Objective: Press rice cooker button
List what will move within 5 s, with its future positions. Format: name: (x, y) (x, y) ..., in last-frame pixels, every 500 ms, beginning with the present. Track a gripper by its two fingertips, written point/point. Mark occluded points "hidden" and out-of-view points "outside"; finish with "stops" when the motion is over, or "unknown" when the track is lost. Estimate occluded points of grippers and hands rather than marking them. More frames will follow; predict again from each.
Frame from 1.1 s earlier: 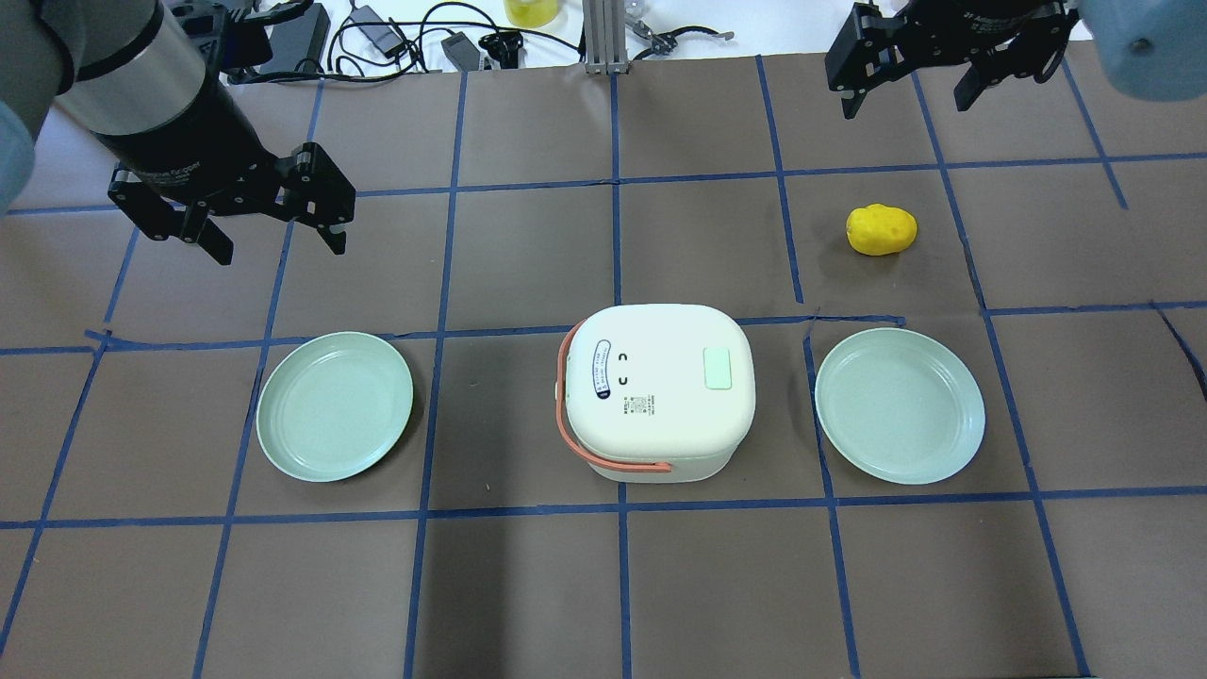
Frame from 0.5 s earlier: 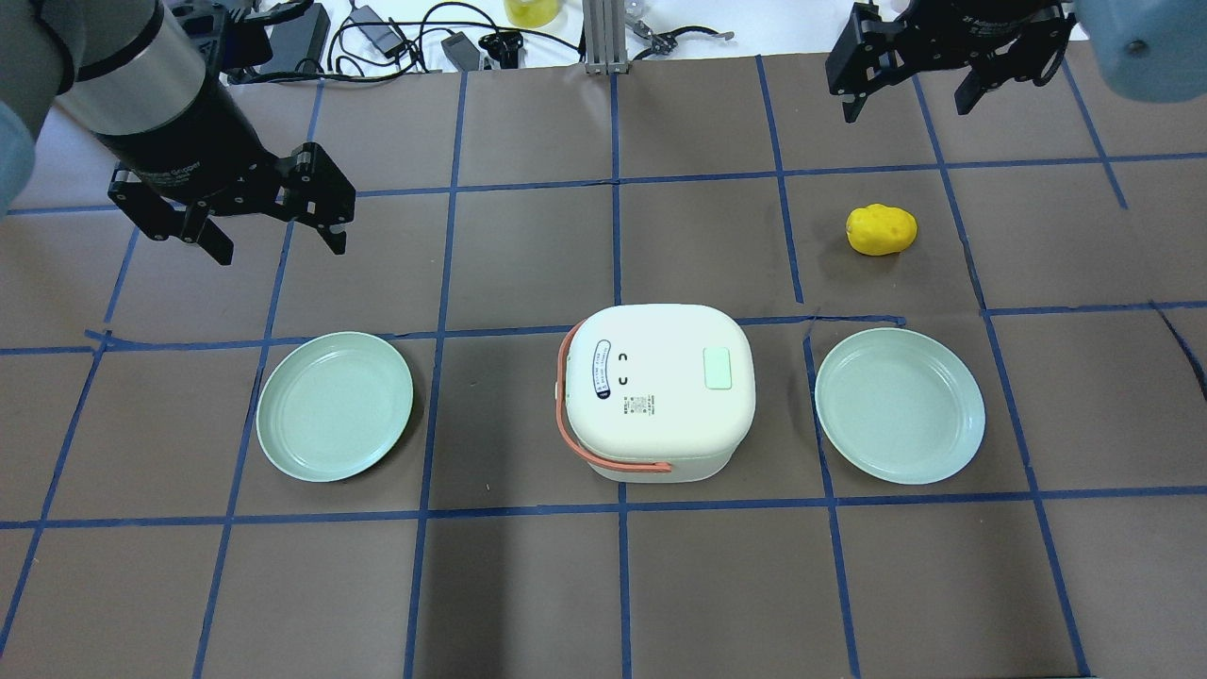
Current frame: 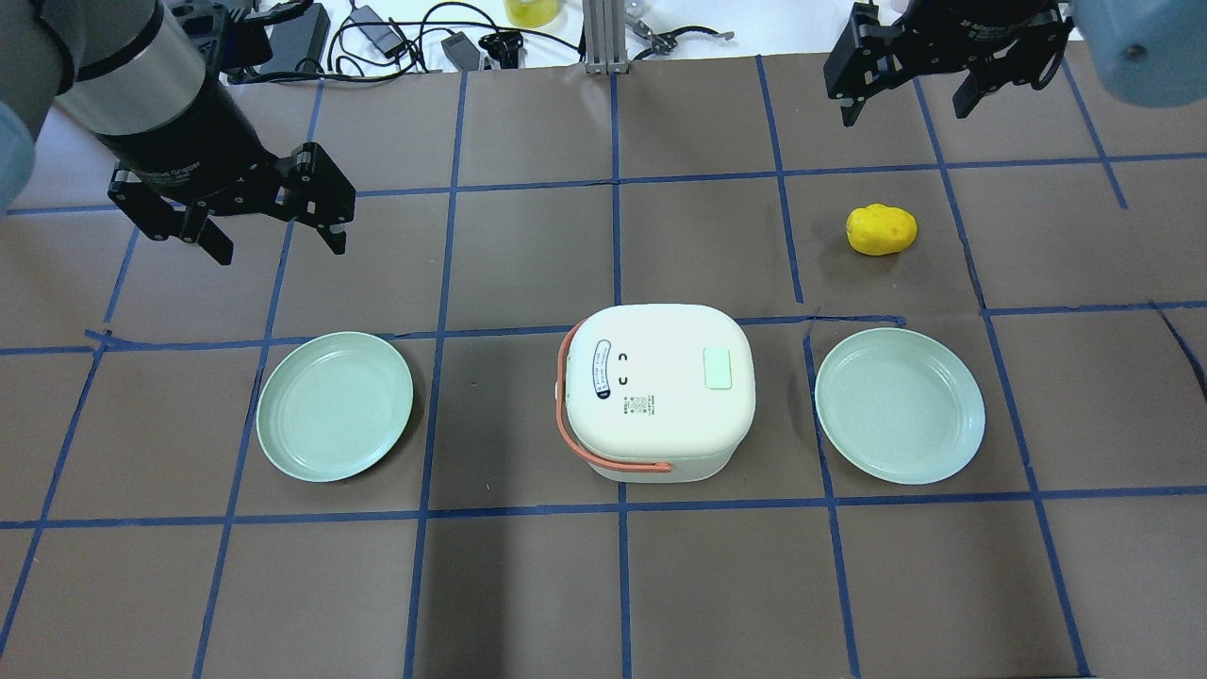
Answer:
white rice cooker lid: (660, 383) (660, 383) (660, 383) (660, 383) (660, 383) (660, 383) (660, 383) (660, 383) (660, 380) (645, 359) (595, 345)
robot's right gripper: (852, 115)/(956, 108) (850, 121)/(953, 114) (850, 122)/(952, 115) (840, 149)/(934, 143) (814, 258)/(837, 256) (776, 336)/(776, 336) (742, 359)/(742, 359) (721, 355)/(721, 355) (716, 342)/(725, 343) (726, 282)/(797, 281) (818, 181)/(920, 176)

